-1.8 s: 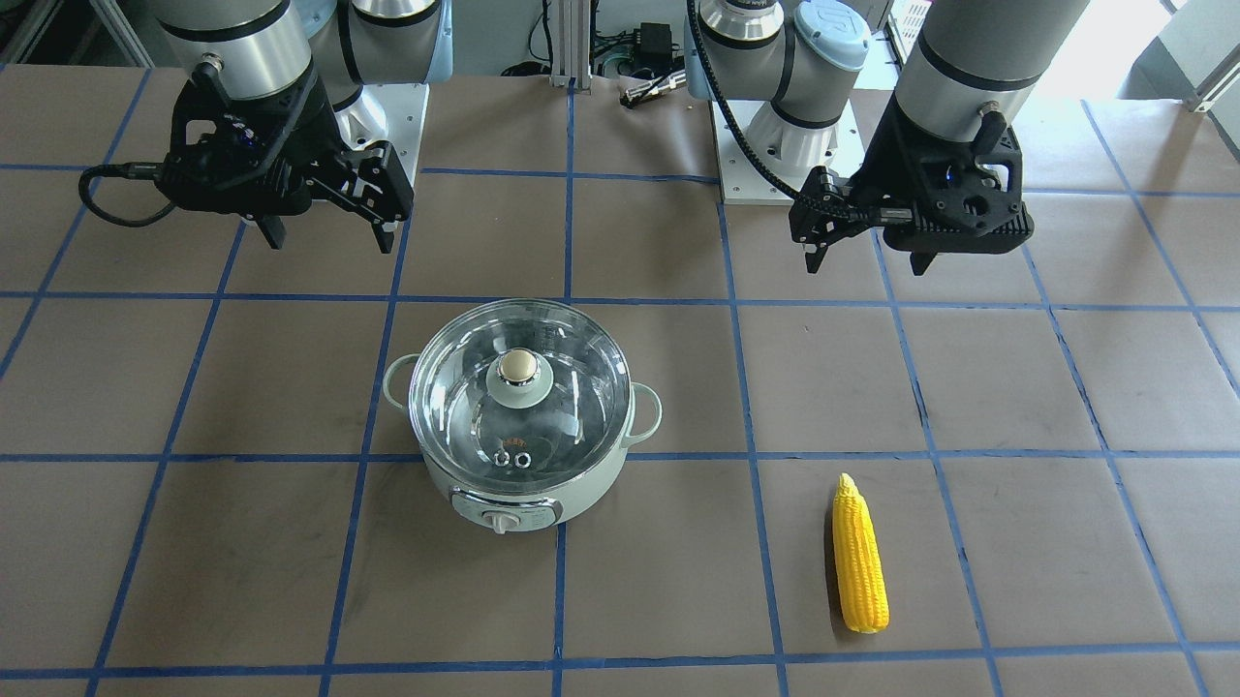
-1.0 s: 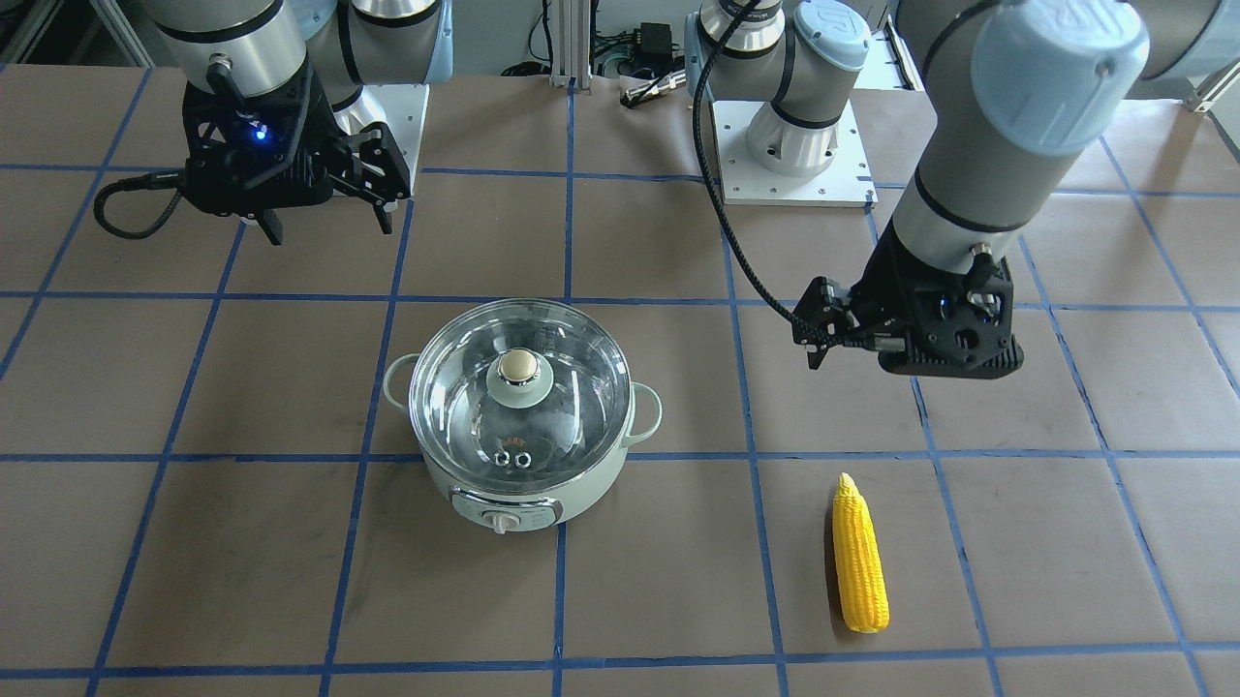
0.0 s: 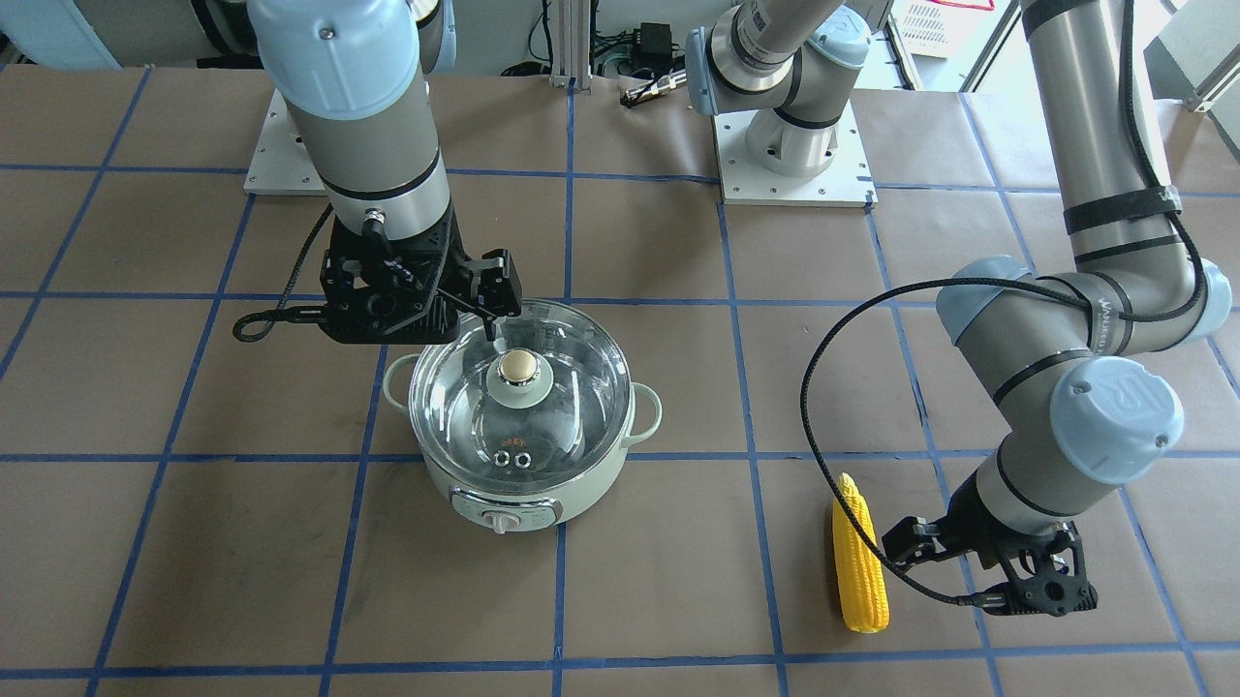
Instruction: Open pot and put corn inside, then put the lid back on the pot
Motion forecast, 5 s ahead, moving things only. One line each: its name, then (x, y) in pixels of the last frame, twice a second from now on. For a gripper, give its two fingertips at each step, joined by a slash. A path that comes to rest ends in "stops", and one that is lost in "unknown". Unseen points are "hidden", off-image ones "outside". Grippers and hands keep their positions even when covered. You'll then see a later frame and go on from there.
glass pot lid: (519, 389) (519, 389) (519, 389) (519, 389) (519, 389) (519, 389) (519, 389) (477, 360) (431, 328) (376, 289) (308, 241)
yellow corn cob: (858, 556) (858, 556) (856, 556) (853, 556) (859, 558) (867, 535) (865, 512) (825, 485) (781, 457) (715, 421) (591, 370)
robot's left gripper: (971, 565)/(893, 570) (922, 573)/(846, 573) (888, 577)/(818, 575) (872, 581)/(830, 580) (869, 582)/(843, 582) (880, 562)/(853, 562) (877, 533)/(850, 533) (858, 518)/(830, 518) (835, 499)/(806, 498) (729, 445)/(699, 442) (595, 379)/(567, 374)
robot's right gripper: (493, 338)/(397, 338) (531, 365)/(438, 366) (555, 399)/(468, 399) (559, 411)/(473, 410) (565, 397)/(485, 394) (551, 371)/(478, 369) (548, 372)/(495, 372) (541, 375)/(497, 374) (501, 342)/(453, 341) (394, 266)/(341, 267) (324, 211)/(269, 213)

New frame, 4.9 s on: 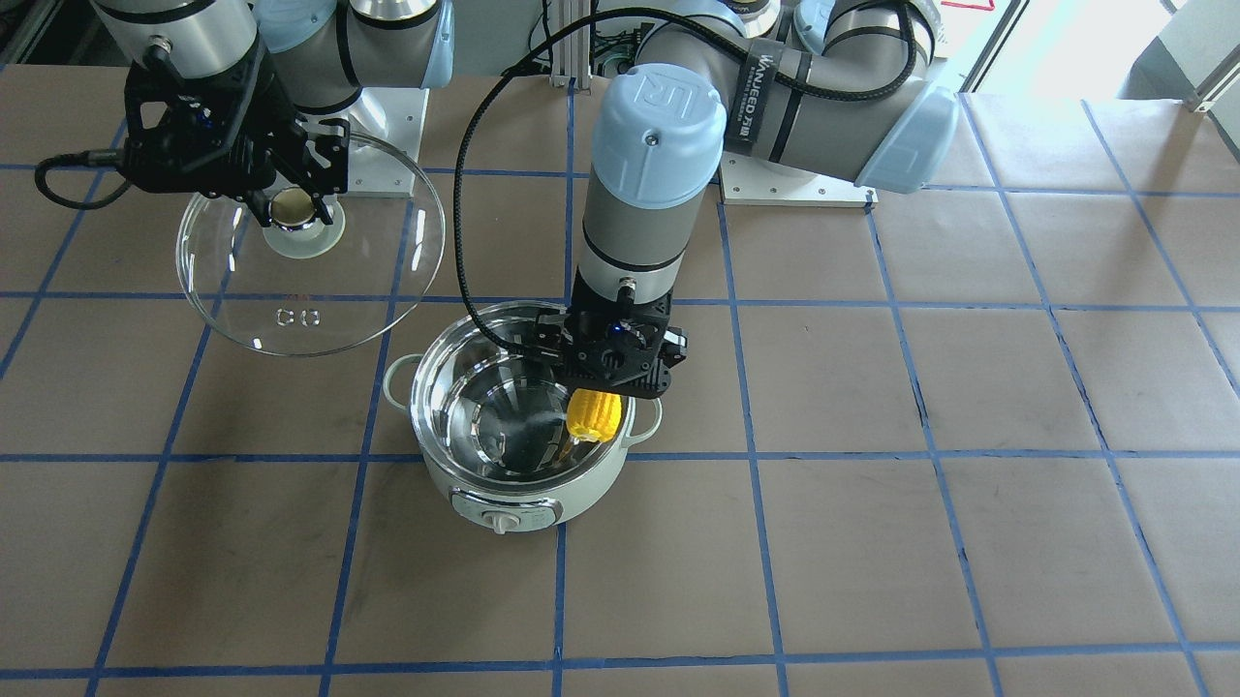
glass pot lid: (310, 242) (300, 236) (290, 229) (281, 226) (274, 229) (272, 229) (274, 228) (312, 248) (403, 301) (494, 355) (520, 374)
yellow corn cob: (597, 366) (571, 383) (545, 401) (528, 413) stops
robot's left gripper: (618, 392)/(589, 388) (567, 378)/(540, 375) (546, 416)/(520, 414) (539, 431)/(511, 429) (556, 404)/(478, 398) (594, 357)/(506, 345) (759, 368)/(662, 360) (843, 307)/(743, 297) (924, 299)/(820, 300) (940, 273)/(840, 274) (937, 269)/(838, 269)
robot's right gripper: (330, 223)/(276, 224) (325, 190)/(272, 193) (309, 197)/(254, 202) (299, 205)/(244, 212) (291, 208)/(235, 214) (290, 204)/(234, 211) (292, 203)/(236, 209) (292, 205)/(237, 210) (356, 269)/(302, 270) (527, 339)/(479, 339) (544, 355)/(499, 355)

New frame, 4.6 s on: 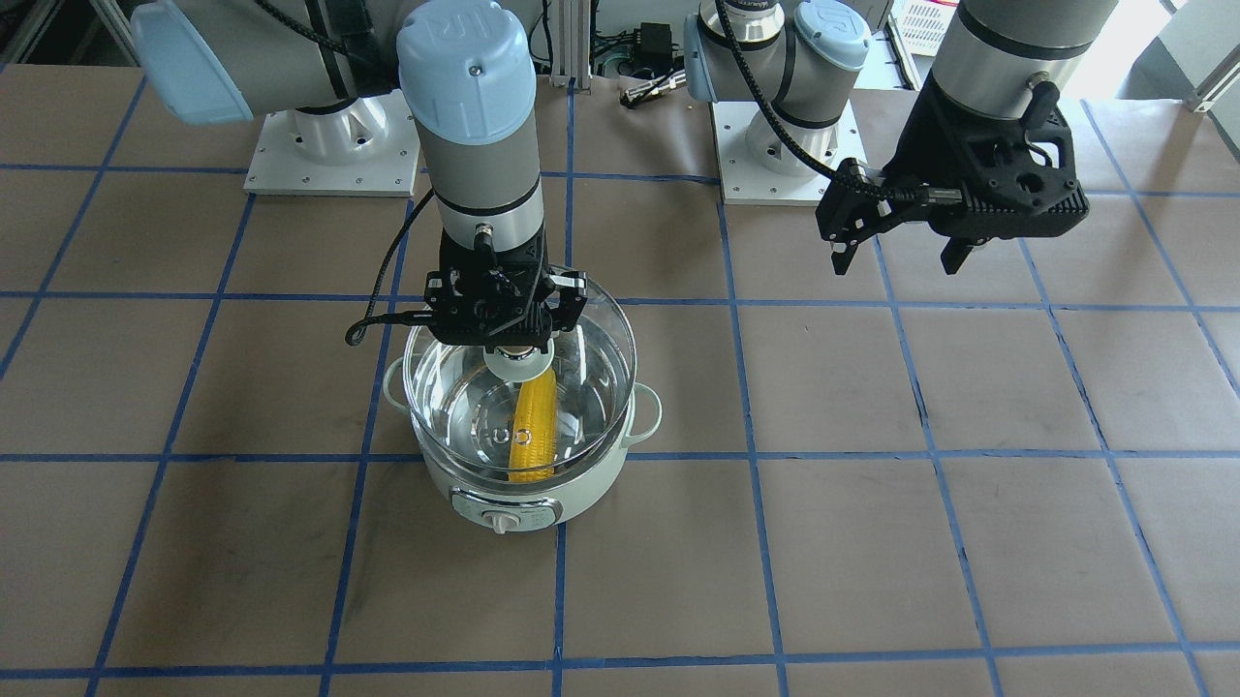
glass pot lid: (519, 370) (521, 376) (522, 383) (524, 388) stops
robot's right gripper: (539, 346)/(492, 346) (545, 357)/(499, 357) (546, 363)/(501, 364) (544, 367)/(500, 369) (545, 379)/(500, 381) (546, 384)/(501, 387) (560, 367)/(475, 370) (513, 250)/(417, 253) (463, 206)/(363, 207) (439, 202)/(337, 201) (356, 208)/(251, 205)

